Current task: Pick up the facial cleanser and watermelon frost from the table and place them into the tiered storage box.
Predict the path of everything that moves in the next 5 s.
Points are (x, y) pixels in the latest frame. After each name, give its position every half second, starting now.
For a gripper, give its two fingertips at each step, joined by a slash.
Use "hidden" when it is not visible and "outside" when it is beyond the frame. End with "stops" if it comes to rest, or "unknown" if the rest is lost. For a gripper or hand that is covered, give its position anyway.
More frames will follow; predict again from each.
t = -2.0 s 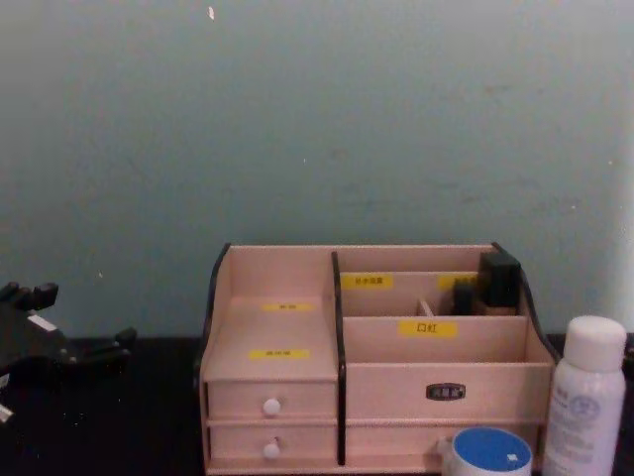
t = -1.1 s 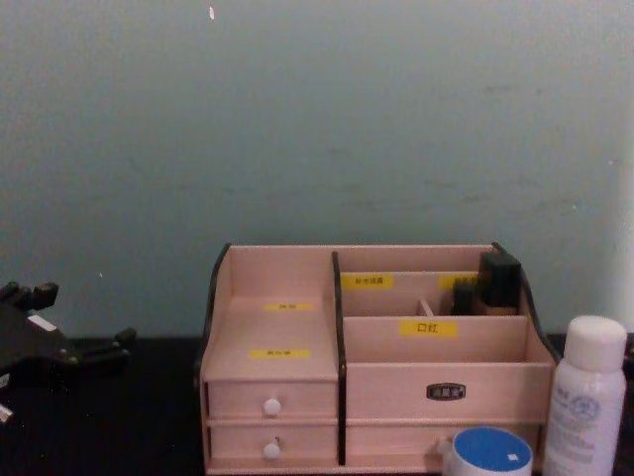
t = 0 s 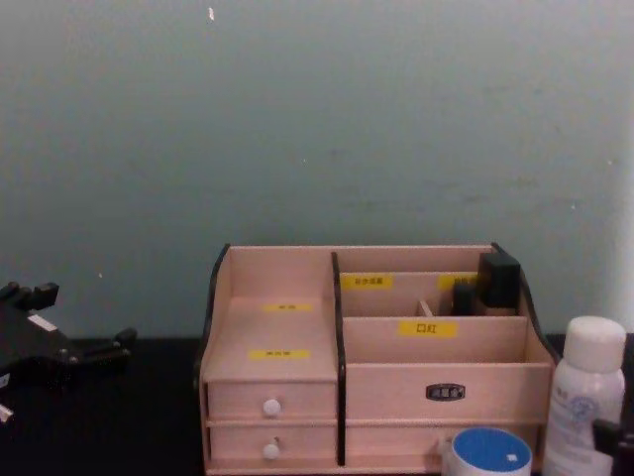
white spray bottle: (584, 410) (584, 410) (583, 410) (580, 410) (581, 360) (583, 296) (553, 237) (463, 213) (423, 209) (413, 226) (402, 243)
robot's right gripper: (604, 433)/outside (560, 409)/(631, 374) (546, 409)/(616, 374) (554, 403)/(606, 378) (560, 400)/(602, 379) (584, 311)/(626, 293) (537, 212)/(576, 200) (449, 191)/(485, 182) (407, 189)/(442, 180) (391, 198)/(425, 189) (376, 211)/(411, 202)

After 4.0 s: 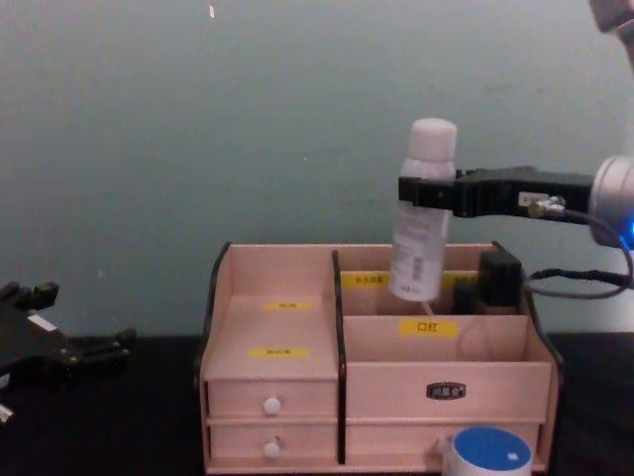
white spray bottle: (423, 209) (413, 226) (402, 243) (395, 260) (398, 275) (395, 279) (390, 282) stops
robot's right gripper: (407, 189)/(442, 180) (391, 198)/(425, 189) (376, 211)/(411, 202) (378, 246)/(412, 236) (381, 263)/(415, 252) (379, 264)/(417, 252) (370, 267)/(428, 248) (377, 256)/(436, 236) (430, 311)/(490, 280) (487, 416)/(544, 367) outside/(566, 438)

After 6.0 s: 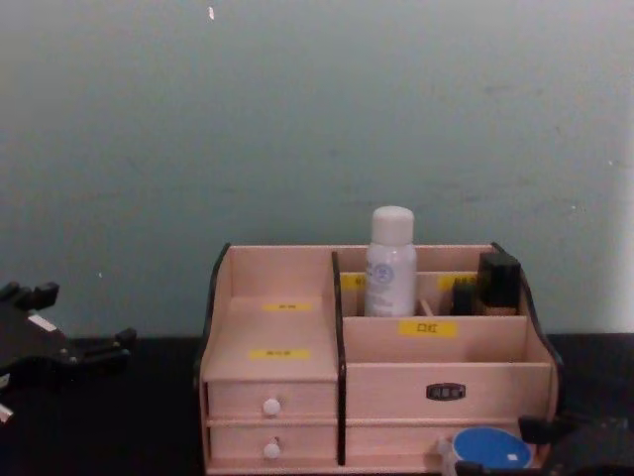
clear jar with blue lid: (486, 474) (486, 474) (486, 474) (486, 474) (483, 468) (478, 434) (442, 366) (390, 323) (343, 312) (295, 300) (293, 308)
robot's right gripper: (466, 474)/(526, 428) (455, 474)/(514, 430) outside/(511, 435) outside/(510, 436) (460, 472)/(503, 440) (458, 444)/(499, 411) (422, 352)/(463, 322) (351, 269)/(393, 244) (293, 248)/(335, 229) (270, 282)/(311, 264) (265, 298)/(306, 278)

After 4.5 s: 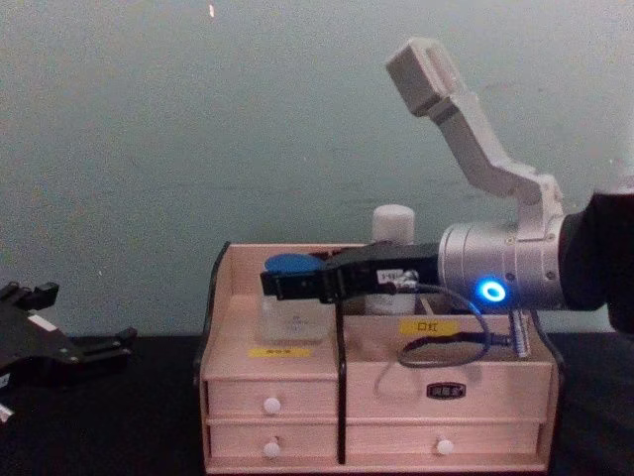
clear jar with blue lid: (295, 300) (293, 308) (291, 314) stops
robot's right gripper: (270, 282)/(311, 264) (265, 298)/(306, 278) (262, 300)/(309, 277) (258, 302)/(316, 274) (266, 247)/(325, 223) (381, 174)/(445, 155) (547, 228)/(624, 210) (614, 339)/outside (611, 361)/outside stops

